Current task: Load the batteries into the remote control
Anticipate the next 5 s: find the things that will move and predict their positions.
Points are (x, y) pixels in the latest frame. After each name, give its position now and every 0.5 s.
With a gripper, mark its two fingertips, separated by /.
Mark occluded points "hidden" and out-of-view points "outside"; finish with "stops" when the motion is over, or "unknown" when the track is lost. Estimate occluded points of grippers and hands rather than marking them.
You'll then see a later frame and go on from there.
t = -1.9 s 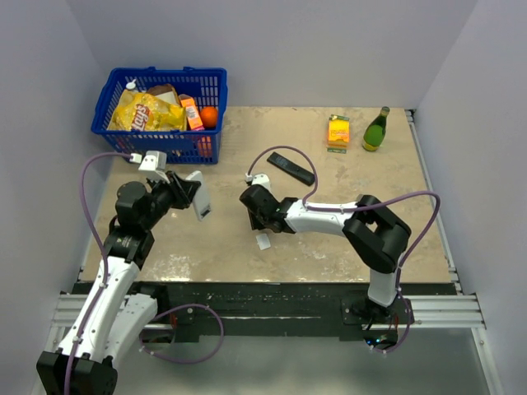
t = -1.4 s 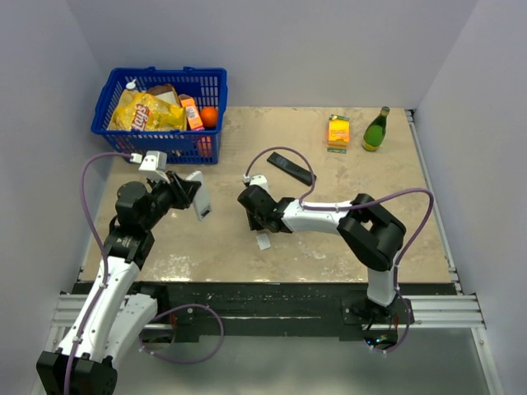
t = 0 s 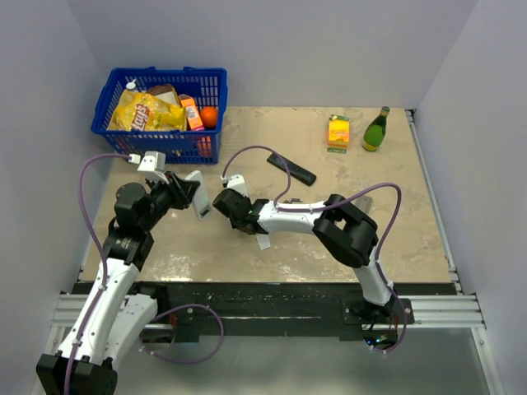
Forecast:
white remote control: (198, 195) (202, 197) (204, 198) (207, 199) (214, 202) (221, 207) (225, 211) (226, 213) (227, 214) stops
robot's left gripper: (193, 181)/(198, 181) (196, 182)/(201, 183) (199, 184)/(204, 184) (201, 184)/(206, 185) (211, 187)/(214, 188) (220, 192)/(223, 194) (225, 196)/(227, 198) (226, 197)/(228, 199) (227, 198)/(229, 200) (230, 201)/(231, 203) (235, 203)/(235, 205)
robot's right gripper: (238, 217)/(243, 215) (240, 223)/(245, 220) (239, 223)/(244, 220) (239, 220)/(241, 219) (249, 214)/(250, 214) (242, 223)/(243, 222) (240, 233)/(241, 232) (235, 231)/(235, 230) (235, 233)/(235, 232) stops

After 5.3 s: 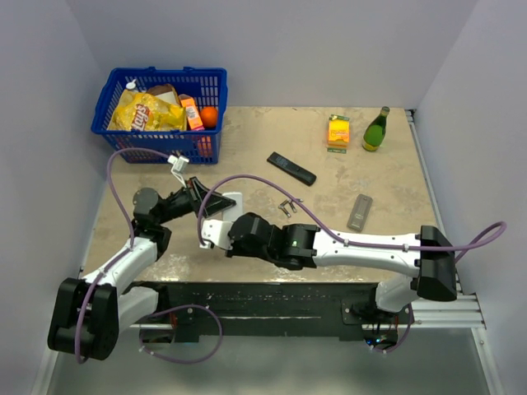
white remote control: (231, 216) (233, 212) (233, 208) (233, 203) hidden (234, 214) (230, 209) (229, 214) stops
robot's left gripper: (235, 200)/(235, 201) (233, 196)/(234, 196) (232, 194)/(233, 193) (231, 189)/(232, 188) (235, 200)/(235, 199) (233, 202)/(234, 200) (226, 193)/(228, 193) (228, 199)/(231, 198) stops
robot's right gripper: (237, 235)/(237, 233) (240, 230)/(241, 225) (239, 227)/(240, 220) (238, 230)/(239, 213) (226, 208)/(241, 178) (251, 211)/(275, 190) (282, 205)/(291, 201) (286, 211)/(290, 209) (286, 214)/(290, 212) stops

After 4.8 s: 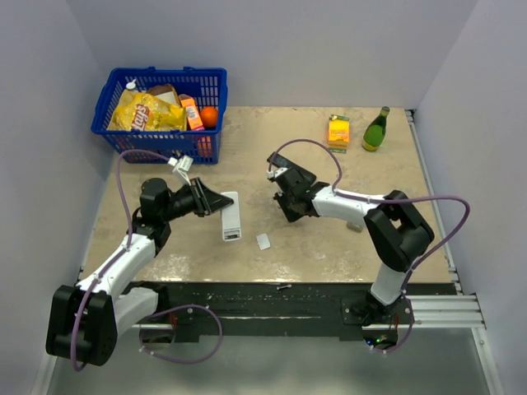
white remote control: (231, 216) (231, 218) (231, 218) (232, 218) (233, 218) (234, 218) (235, 219) (235, 219) (236, 219) (240, 219) (244, 218)
robot's left gripper: (230, 200)/(232, 200) (231, 202)/(233, 202) (231, 202)/(233, 202) (233, 202)/(235, 202) (234, 202)/(236, 202) (235, 203)/(237, 203) (236, 203)/(237, 204) (236, 204)/(238, 204) (238, 203)/(239, 204) (243, 202)/(244, 203) (248, 202)/(249, 203)
robot's right gripper: (289, 216)/(290, 215) (265, 221)/(266, 220) (245, 235)/(245, 233) stops

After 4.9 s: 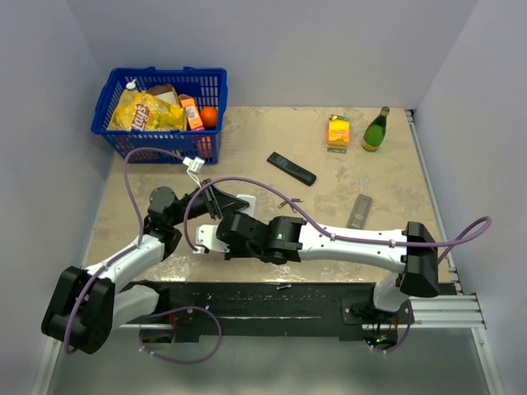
robot's left gripper: (248, 203)/(249, 203) (247, 198)/(249, 199) (242, 202)/(245, 202) (236, 206)/(238, 206) (235, 203)/(236, 202) stops

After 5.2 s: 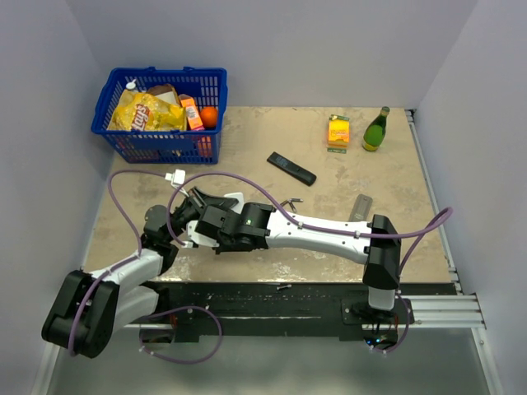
white remote control: (236, 216) (236, 216) (236, 215) (236, 218) (236, 224) (234, 217) (231, 215) (231, 215) (230, 215) (229, 216) (226, 218)
small battery: hidden hidden hidden hidden (240, 241) (240, 235) (239, 234) (238, 233) (237, 233) (235, 234) (229, 236)
robot's left gripper: (236, 200)/(237, 199) (236, 199)/(236, 199) (234, 195)/(234, 195) (237, 202)/(237, 201) (236, 204)/(236, 203) (230, 200)/(230, 198) (227, 198)/(227, 196) stops
robot's right gripper: (244, 237)/(244, 232) (244, 241)/(244, 230) (242, 246)/(242, 226) (227, 229)/(232, 200) (231, 217)/(241, 195) (249, 226)/(257, 219) (244, 228)/(248, 225) (244, 227)/(248, 225) (243, 228)/(247, 227) (242, 230)/(244, 229) (236, 233)/(237, 233)

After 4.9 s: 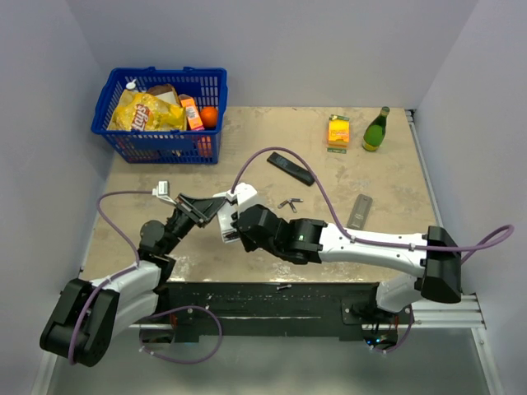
robot's right gripper: (238, 233)/(238, 232) (231, 237)/(231, 237) (231, 236)/(231, 236) (235, 235)/(235, 235) (236, 234)/(238, 233) (241, 229)/(251, 223) (237, 235)/(246, 230) (234, 231)/(240, 228) (236, 232)/(238, 231) (234, 233)/(235, 232) (238, 234)/(243, 230)

